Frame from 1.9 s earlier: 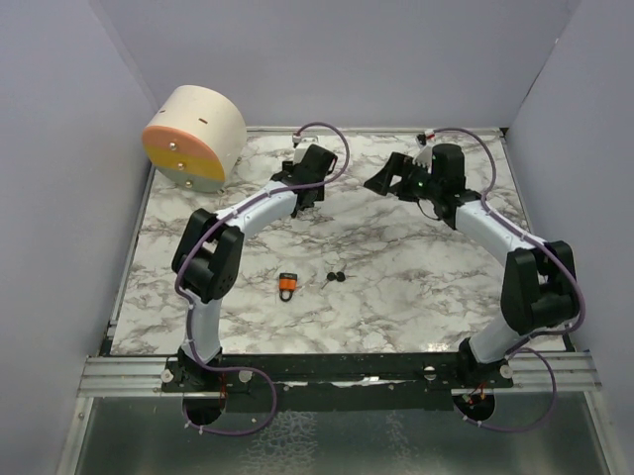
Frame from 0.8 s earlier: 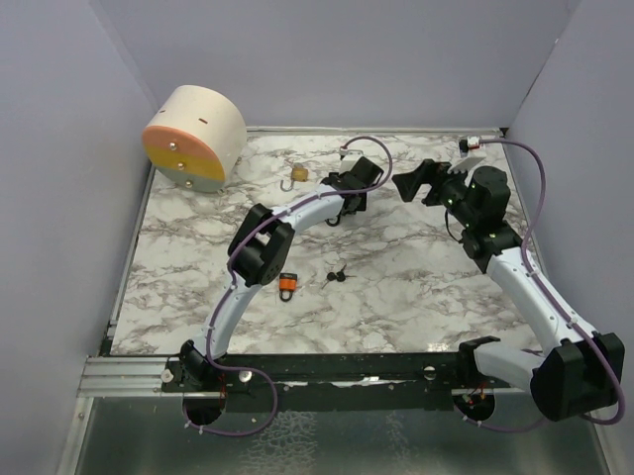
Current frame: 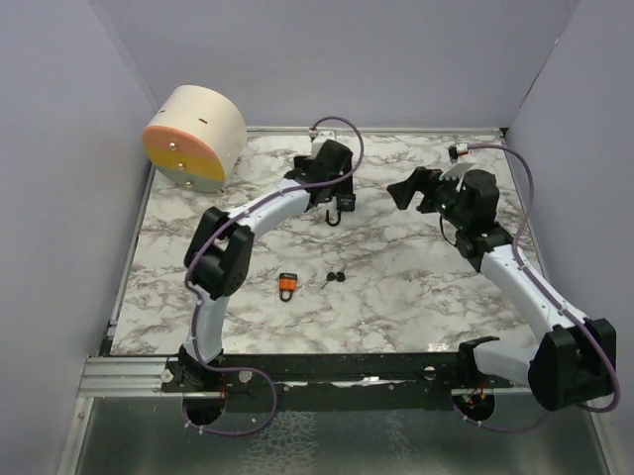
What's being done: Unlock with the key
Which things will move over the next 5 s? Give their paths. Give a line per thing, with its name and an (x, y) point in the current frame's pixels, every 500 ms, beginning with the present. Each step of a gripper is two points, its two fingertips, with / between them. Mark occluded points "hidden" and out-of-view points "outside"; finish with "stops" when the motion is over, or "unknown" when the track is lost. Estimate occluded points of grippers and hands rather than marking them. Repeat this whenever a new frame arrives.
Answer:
black-headed keys: (335, 278) (335, 278) (335, 278) (335, 278) (335, 278) (336, 274) (345, 219) (339, 203) (335, 203) stops
robot's left gripper: (309, 185)/(341, 183) (271, 225)/(303, 224) (260, 231)/(293, 228) (255, 233)/(288, 229) (255, 234)/(288, 229) (255, 232)/(288, 227) (277, 217)/(305, 218) (300, 207)/(325, 215) (313, 206)/(333, 218) (310, 207)/(327, 218) (317, 207)/(330, 216)
robot's right gripper: (390, 186)/(418, 185) (343, 242)/(365, 235) (332, 271)/(345, 262) (330, 271)/(338, 264) (330, 276)/(336, 270) (333, 270)/(335, 269) (334, 211)/(336, 210) (338, 197)/(339, 197) stops

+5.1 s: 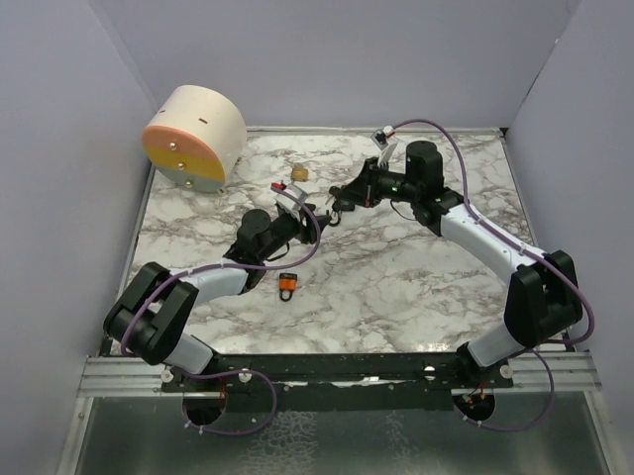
black-headed keys: (335, 199) (335, 199) (335, 199) (335, 199) (337, 201) (342, 203) (340, 204) (350, 201) (353, 202) stops
robot's left gripper: (318, 207)/(331, 216) (321, 209)/(333, 219) (323, 203)/(336, 213) (329, 203)/(335, 209) (336, 210)/(336, 210) (339, 207)/(339, 207) (338, 213)/(338, 213) (347, 206)/(347, 206) (347, 216)/(348, 216) stops
robot's right gripper: (337, 194)/(338, 193) (336, 194)/(337, 194) (336, 195)/(337, 195) (336, 194)/(336, 194) (338, 192)/(339, 191) (352, 185)/(360, 184) (352, 187)/(362, 185) (357, 192)/(367, 186) (360, 189)/(368, 183) (354, 197)/(359, 193) (353, 197)/(356, 194)

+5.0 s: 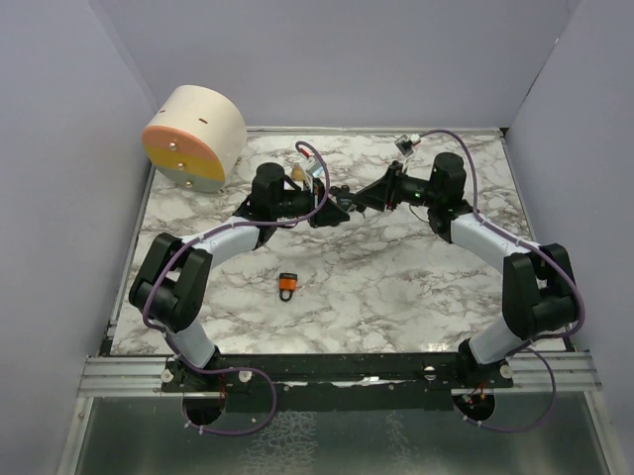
orange padlock: (287, 286) (287, 286) (287, 286) (287, 286) (287, 286) (287, 286) hidden hidden hidden hidden (333, 235)
black-headed keys: (357, 205) (357, 210) (359, 212) (363, 210) (363, 225) stops
robot's left gripper: (350, 217)/(350, 217) (350, 216)/(350, 216) (348, 212)/(352, 216) (314, 200)/(337, 208) (287, 229)/(317, 233) (283, 262)/(315, 264) (274, 279)/(305, 279) (276, 283)/(299, 283) (283, 281)/(295, 282) (314, 230)/(326, 237) (330, 224)/(341, 233)
robot's right gripper: (354, 197)/(356, 194) (354, 194)/(355, 193) (354, 197)/(355, 196) (362, 189)/(363, 189) (362, 206)/(364, 206) stops

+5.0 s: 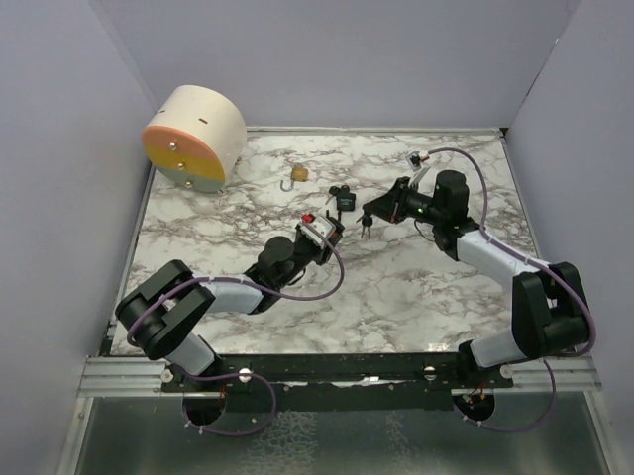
robot's left gripper: (330, 224)/(341, 234) (334, 238)/(343, 249) (339, 234)/(347, 246) (339, 231)/(347, 243) (337, 218)/(346, 230) (336, 222)/(344, 234) (338, 223)/(346, 236) (340, 223)/(347, 236) (340, 223)/(348, 235) (341, 219)/(349, 232) (343, 216)/(352, 229)
robot's right gripper: (364, 206)/(365, 205) (365, 207)/(366, 206) (361, 212)/(363, 211) (358, 216)/(359, 215) (355, 217)/(357, 216) (360, 210)/(361, 209) (356, 210)/(358, 209) stops

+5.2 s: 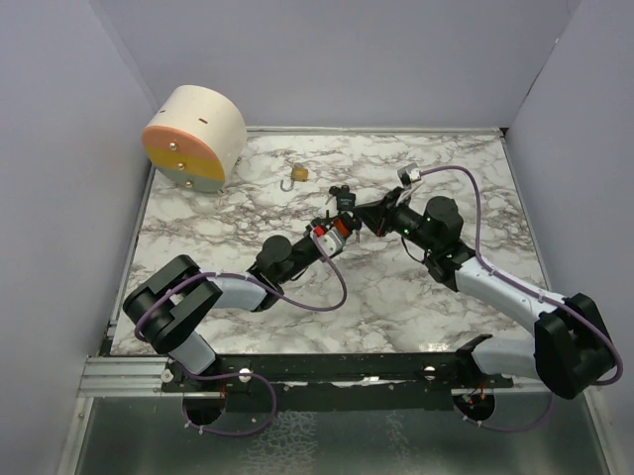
black-headed keys: (356, 226) (354, 223) (354, 214) (353, 211) (354, 211) (355, 211) hidden hidden hidden hidden hidden
robot's left gripper: (343, 218)/(352, 230) (342, 216)/(350, 228) (340, 204)/(351, 214) (339, 207)/(350, 217) (334, 208)/(346, 217) (331, 211)/(343, 218) (330, 210)/(343, 216) (330, 211)/(343, 216) (330, 210)/(343, 215) (343, 205)/(355, 211) (319, 192)/(333, 195)
robot's right gripper: (353, 208)/(355, 207) (347, 209)/(349, 208) (346, 197)/(348, 196) (343, 197)/(345, 196) (337, 197)/(339, 196) (336, 200)/(337, 199) (337, 198)/(339, 198) (336, 198)/(338, 198) (335, 199)/(340, 200) (339, 195)/(355, 200) (369, 187)/(384, 196)

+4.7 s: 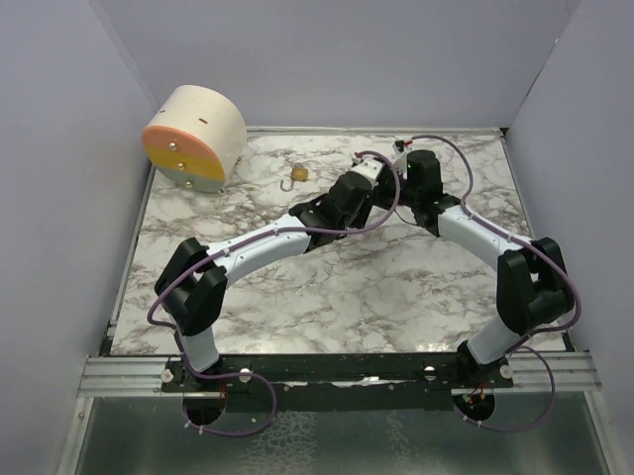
orange padlock: hidden hidden hidden (351, 175) (355, 182) (361, 191) (361, 191) (353, 192) (326, 195) hidden hidden
black-headed keys: hidden hidden hidden (346, 154) (351, 161) (358, 170) (358, 170) (348, 174) (320, 177) hidden hidden
robot's left gripper: (348, 202)/(361, 208) (303, 185)/(317, 187) (309, 174)/(323, 173) (337, 164)/(349, 163) (351, 176)/(362, 175) (357, 186)/(368, 186) (358, 183)/(368, 184) (349, 187)/(358, 188) (310, 189)/(323, 188) (274, 210)/(287, 210) (285, 215)/(298, 216)
robot's right gripper: (344, 190)/(359, 196) (377, 185)/(393, 196) (373, 201)/(390, 210) (365, 200)/(382, 206) (362, 194)/(378, 199) (359, 196)/(374, 202) (356, 193)/(370, 199) (360, 190)/(375, 197) (374, 185)/(394, 193) stops

